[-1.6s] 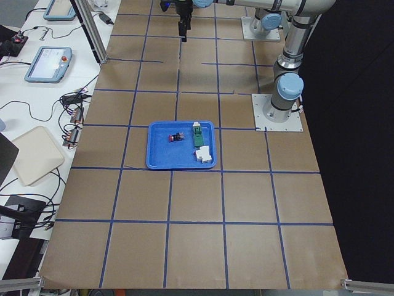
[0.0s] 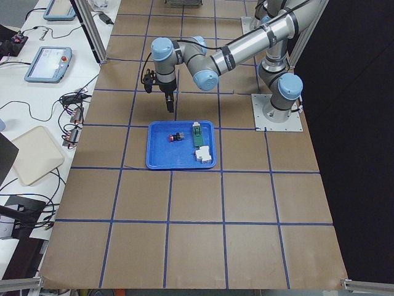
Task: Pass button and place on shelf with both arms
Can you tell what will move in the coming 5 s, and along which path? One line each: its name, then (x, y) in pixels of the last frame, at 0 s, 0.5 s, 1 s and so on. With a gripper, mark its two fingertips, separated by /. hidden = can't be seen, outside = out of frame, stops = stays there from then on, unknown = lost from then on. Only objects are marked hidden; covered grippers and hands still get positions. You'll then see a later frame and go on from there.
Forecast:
red and black push button: (176, 137) (176, 137) (176, 137) (173, 134) (169, 130) (165, 102) (161, 64) (168, 34) (178, 8) hidden hidden
robot's left gripper: (172, 110)/(171, 96) (172, 128)/(173, 114) (179, 141)/(179, 127) (182, 143)/(182, 132) (176, 137)/(177, 131) (160, 106)/(164, 101) (158, 67)/(165, 63) (164, 36)/(172, 35) (175, 10)/(183, 9) outside outside

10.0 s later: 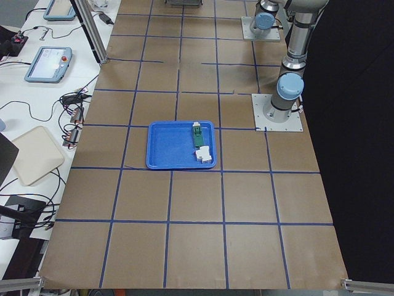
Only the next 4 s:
robot's left gripper: outside outside (167, 29)/(180, 21) (175, 41)/(183, 30) (179, 42)/(182, 30) (180, 41)/(183, 29) (179, 38)/(182, 25) (183, 38)/(186, 26) (183, 40)/(186, 27)

